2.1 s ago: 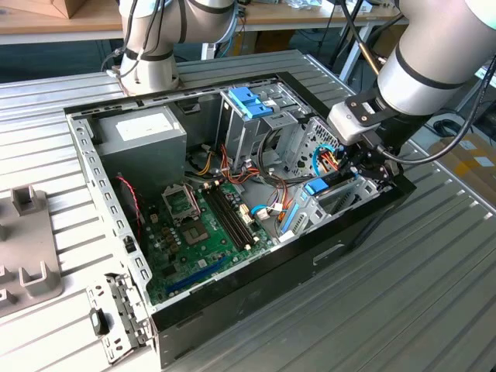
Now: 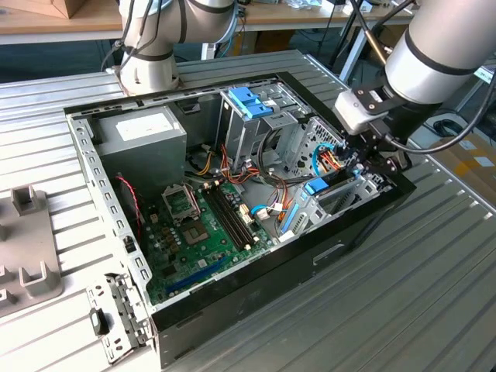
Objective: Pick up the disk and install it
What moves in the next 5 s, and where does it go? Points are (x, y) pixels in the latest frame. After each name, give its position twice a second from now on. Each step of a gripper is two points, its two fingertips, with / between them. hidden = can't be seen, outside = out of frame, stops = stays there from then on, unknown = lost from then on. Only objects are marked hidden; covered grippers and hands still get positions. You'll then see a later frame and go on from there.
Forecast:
gripper: (348, 157)/(355, 167) (349, 155)/(356, 165) (350, 152)/(357, 162) (352, 149)/(359, 159) (352, 148)/(359, 158) (356, 153)/(357, 153) (361, 150)/(361, 151) (362, 151)/(362, 151) (357, 154)/(357, 154) (354, 156)/(354, 156) (358, 154)/(358, 154)

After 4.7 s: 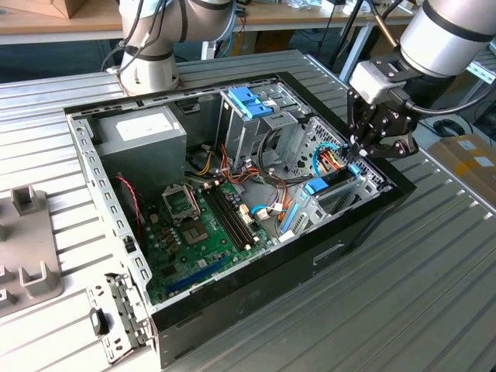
gripper: (355, 155)/(356, 155) (359, 153)/(359, 153) (360, 153)/(360, 153) (356, 146)/(365, 159) (354, 143)/(368, 161) (354, 142)/(369, 160) (357, 139)/(371, 157) (353, 136)/(367, 154) (351, 136)/(365, 154) (348, 137)/(362, 156) (344, 138)/(358, 157)

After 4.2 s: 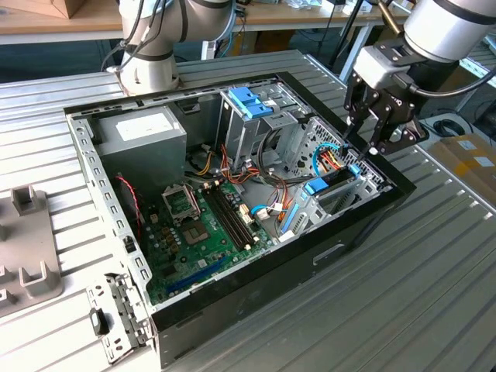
gripper: (350, 137)/(364, 155) (346, 138)/(361, 156) (343, 139)/(357, 157) (342, 140)/(357, 158) (344, 142)/(355, 156) (348, 148)/(350, 151) (348, 148)/(350, 151) (347, 148)/(350, 151) (347, 150)/(350, 153) (347, 153)/(349, 156) (346, 157)/(348, 160)

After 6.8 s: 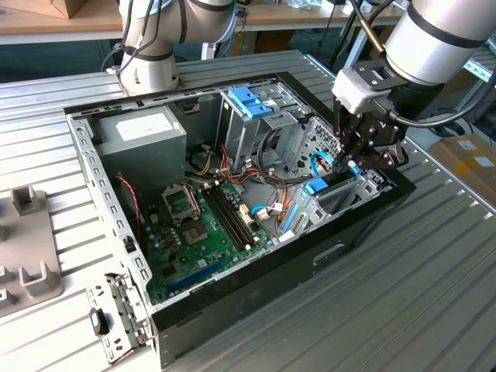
gripper: (342, 163)/(345, 166) (347, 161)/(349, 164) (352, 159)/(354, 162) (351, 159)/(354, 162) (351, 159)/(354, 162) (348, 156)/(350, 159) (347, 156)/(349, 159) (344, 157)/(347, 160) (343, 158)/(345, 161) stops

